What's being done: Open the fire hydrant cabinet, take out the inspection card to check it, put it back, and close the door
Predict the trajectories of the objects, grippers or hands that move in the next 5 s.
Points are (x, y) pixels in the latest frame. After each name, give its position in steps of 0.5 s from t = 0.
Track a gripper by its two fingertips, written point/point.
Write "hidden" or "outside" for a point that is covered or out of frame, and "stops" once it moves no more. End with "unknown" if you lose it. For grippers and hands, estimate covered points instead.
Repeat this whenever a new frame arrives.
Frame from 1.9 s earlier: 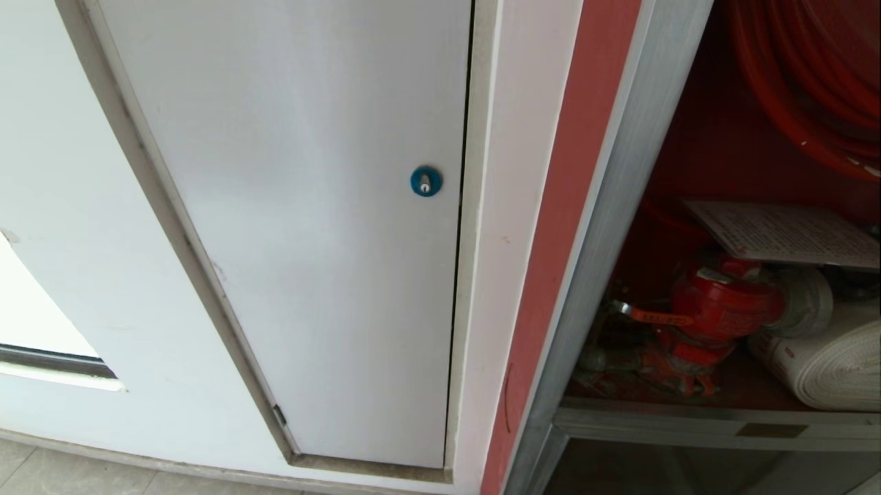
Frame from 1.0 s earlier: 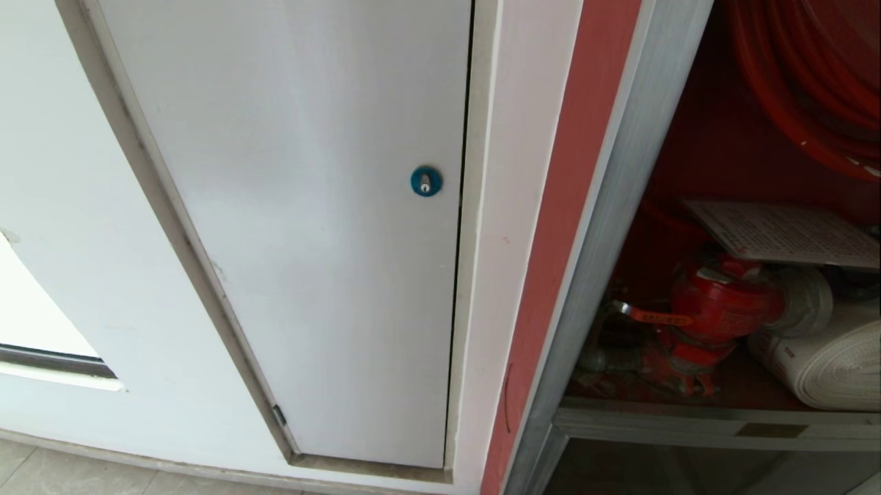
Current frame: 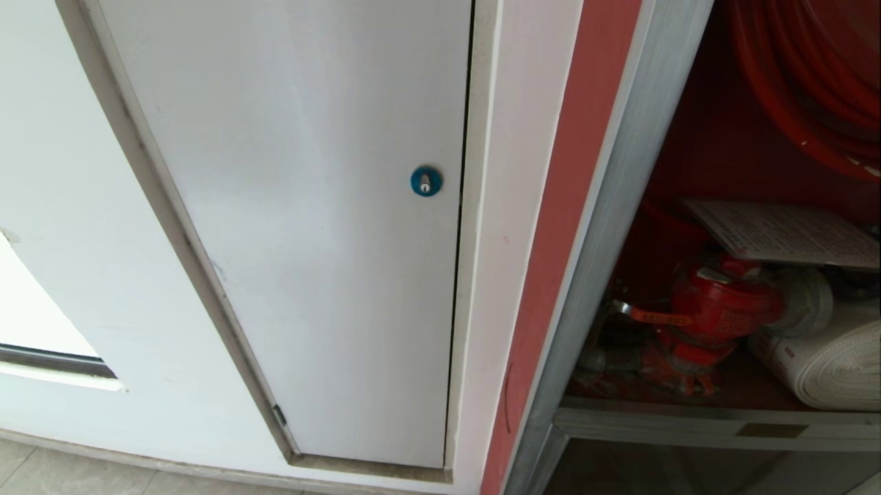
black robot gripper: outside outside outside outside (866, 310)/(854, 344) (840, 266)/(825, 309) (831, 249)/(816, 300) (831, 240)/(815, 291) (815, 228)/(801, 278) (806, 230)/(796, 263) (800, 239)/(798, 246)

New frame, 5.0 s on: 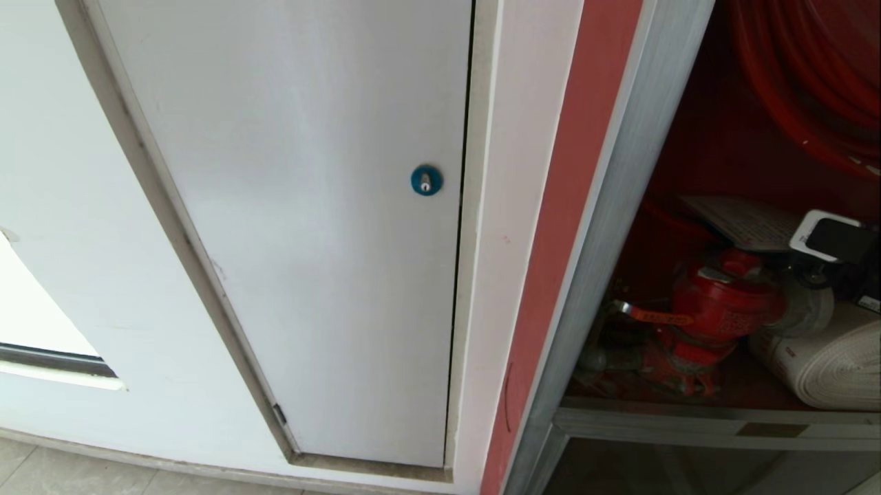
inspection card in clear plastic sleeve: (785, 227) (804, 233) (825, 245) (847, 260) (867, 281) (871, 250) (879, 258) (871, 290) (844, 320) (756, 267) (668, 213)
black robot gripper: (800, 239)/(798, 246) (823, 248)/(822, 255) outside outside outside outside outside outside outside outside (657, 418)/(665, 422)

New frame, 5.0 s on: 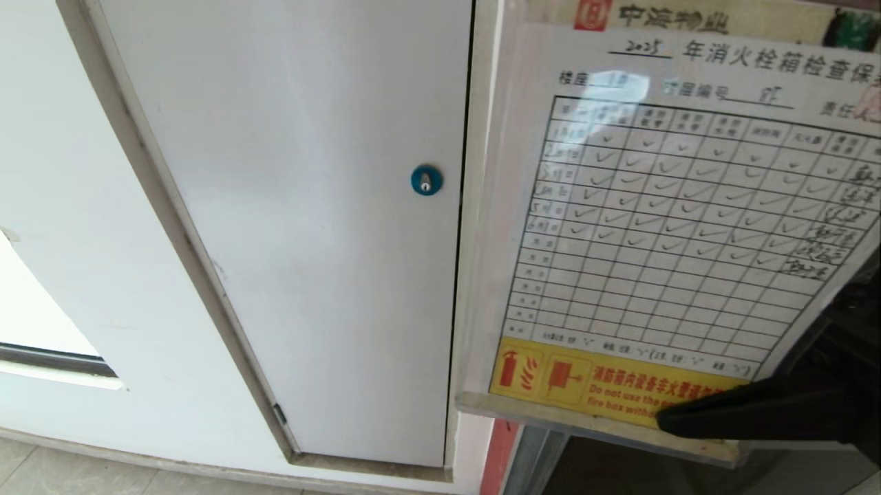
inspection card in clear plastic sleeve: (668, 213) (602, 197) (537, 182) (530, 189) (533, 206) (528, 250) (523, 273) (519, 282) (526, 270) (541, 280) (558, 294)
black robot gripper: (657, 418)/(665, 422) (601, 402)/(609, 406) (545, 386)/(553, 391) (541, 394)/(549, 398) (544, 407)/(552, 411) (545, 439)/(553, 442) (545, 455)/(553, 458) (545, 466)/(554, 469) (549, 467)/(557, 470) (564, 484)/(572, 487) (579, 490)/(587, 491)

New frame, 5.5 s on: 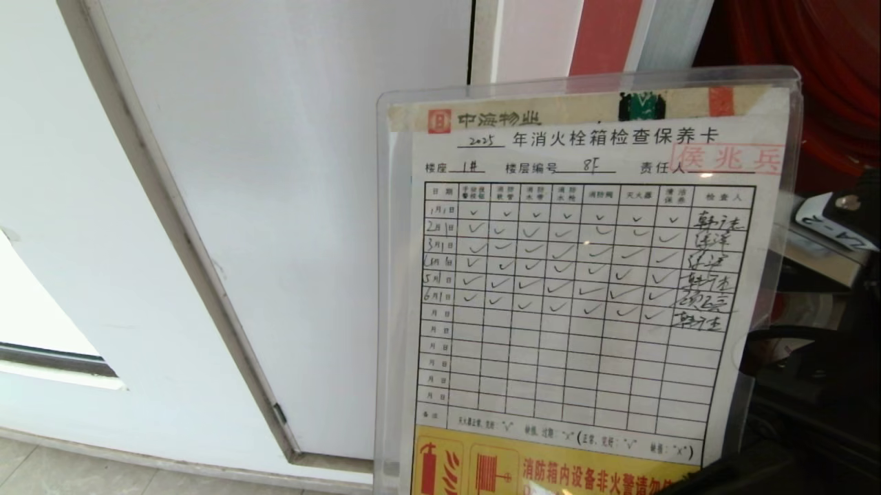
inspection card in clear plastic sleeve: (577, 309) (607, 292) (638, 274) (670, 253) (732, 197) (794, 141) (847, 150) (875, 189) (880, 199) hidden (874, 129)
black robot gripper: (595, 494)/(603, 494) (620, 494)/(628, 494) (644, 494)/(653, 494) (670, 492)/(678, 492) (707, 448)/(714, 452) (744, 404)/(751, 411) (826, 383)/(832, 390) outside outside outside outside

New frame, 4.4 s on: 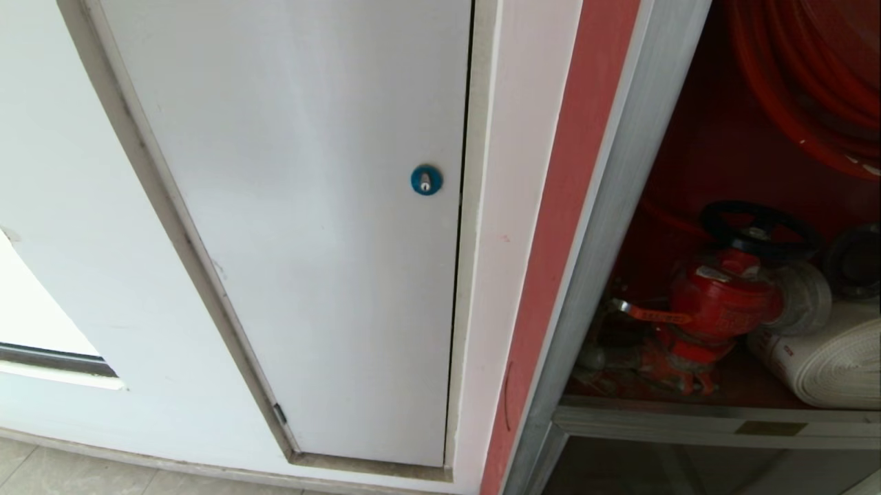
inspection card in clear plastic sleeve: hidden (876, 118) (862, 194) (855, 222) (836, 223) (814, 220) (803, 217) (793, 213) (790, 218) stops
black robot gripper: outside outside outside outside outside (854, 230)/(854, 237) (840, 222)/(840, 229) (825, 215)/(825, 222) (813, 223)/(813, 230) (807, 229)/(807, 236) (808, 231)/(805, 244)

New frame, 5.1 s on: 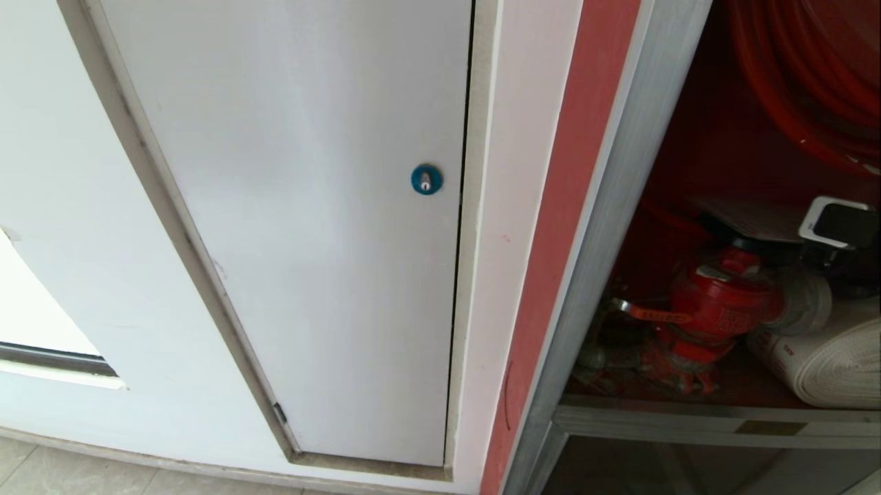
black robot gripper: (808, 231)/(805, 245) (829, 219)/(817, 264) (854, 228)/(837, 279) outside outside outside outside outside outside outside outside

